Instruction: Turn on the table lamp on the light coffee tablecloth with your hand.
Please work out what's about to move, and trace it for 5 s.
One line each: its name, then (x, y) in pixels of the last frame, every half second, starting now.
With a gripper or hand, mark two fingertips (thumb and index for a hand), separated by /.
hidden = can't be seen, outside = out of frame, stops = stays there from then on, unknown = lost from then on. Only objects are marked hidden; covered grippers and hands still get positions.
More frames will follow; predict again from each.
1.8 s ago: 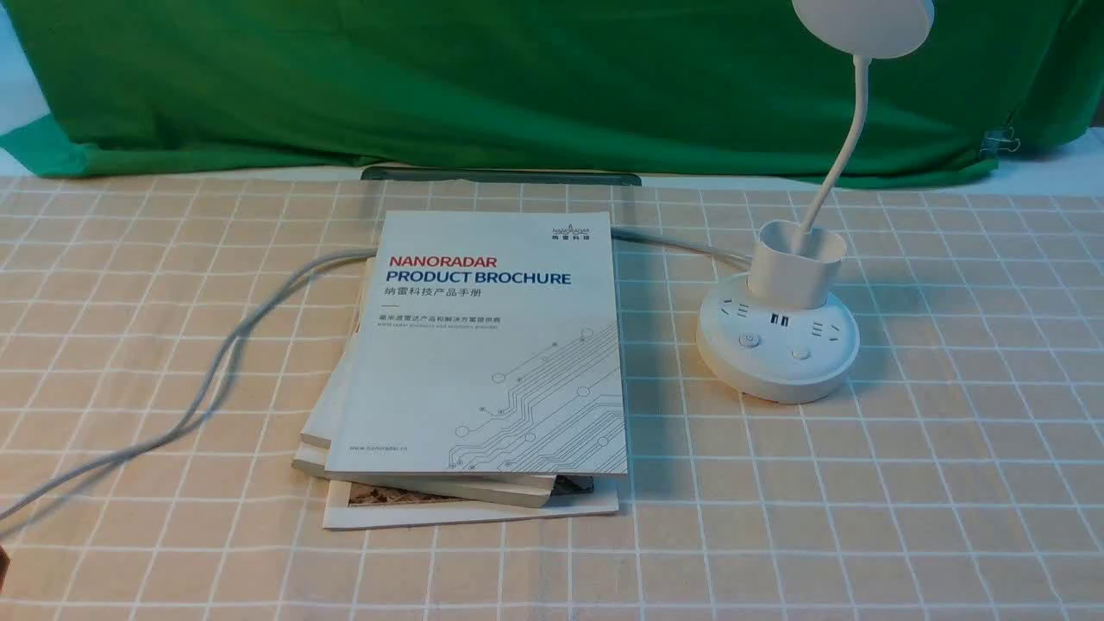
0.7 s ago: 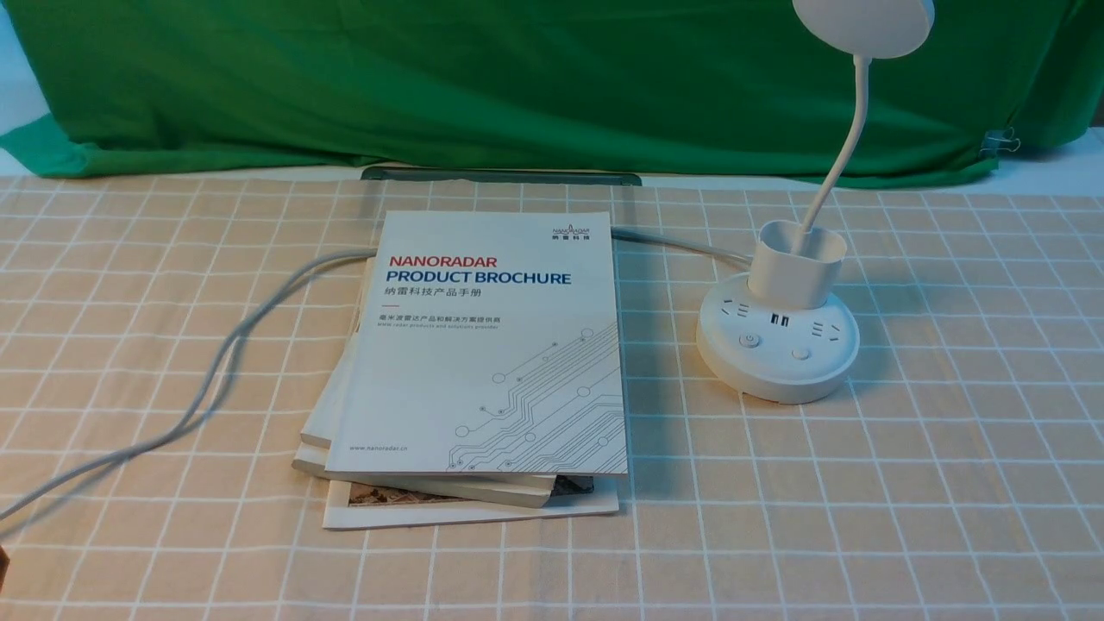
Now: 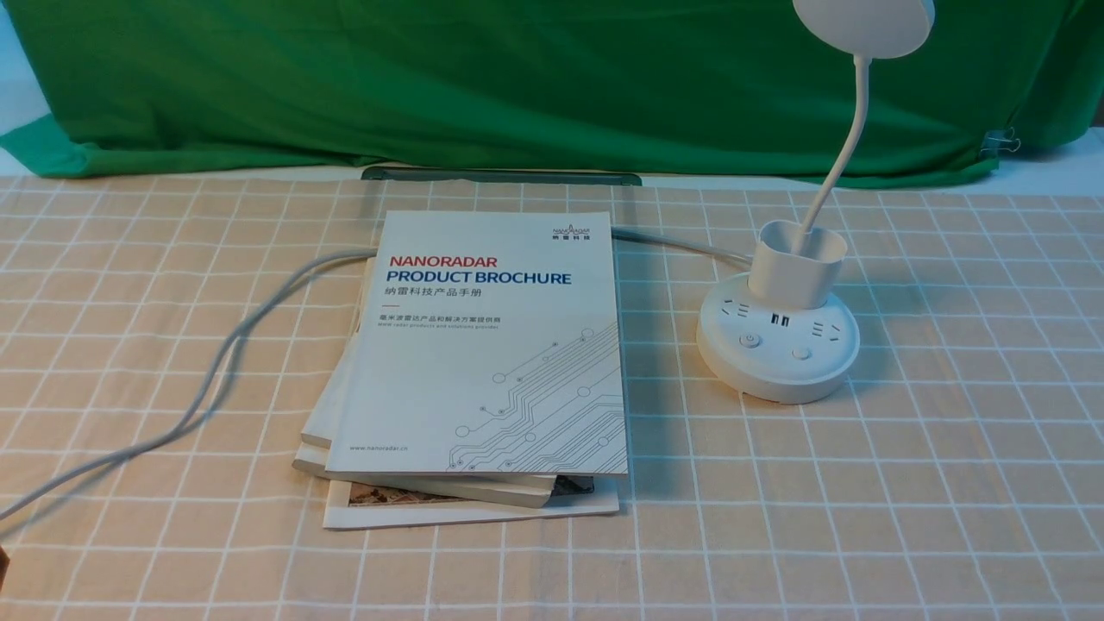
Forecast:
black robot hand: outside outside outside outside (897, 372)/(887, 346) (804, 357)/(794, 337) (788, 359)/(780, 340) (781, 365)/(773, 346) stops
robot's right gripper: outside outside outside outside (885, 322)/(889, 321) (823, 327)/(827, 326) (811, 347)/(814, 346) (810, 332)/(813, 331) stops

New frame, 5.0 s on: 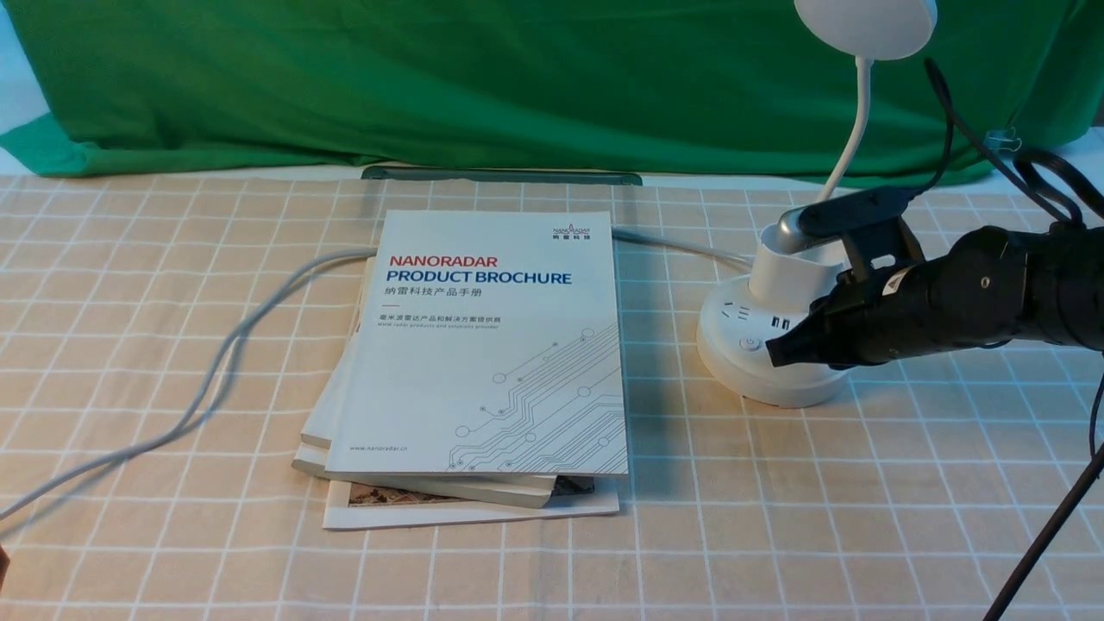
black robot hand: (776, 362)/(768, 343) (764, 375)/(756, 356) (758, 377)/(750, 357) (765, 372)/(756, 351) (774, 363)/(765, 343) (780, 340)/(772, 321) (880, 357)/(873, 330) outside outside outside outside
robot's right gripper: (805, 337)/(808, 336) (806, 342)/(810, 340) (784, 340)/(787, 339) (805, 346)/(809, 345) (796, 347)/(800, 346) (795, 338)/(798, 337) (911, 296)/(916, 295) outside outside outside outside

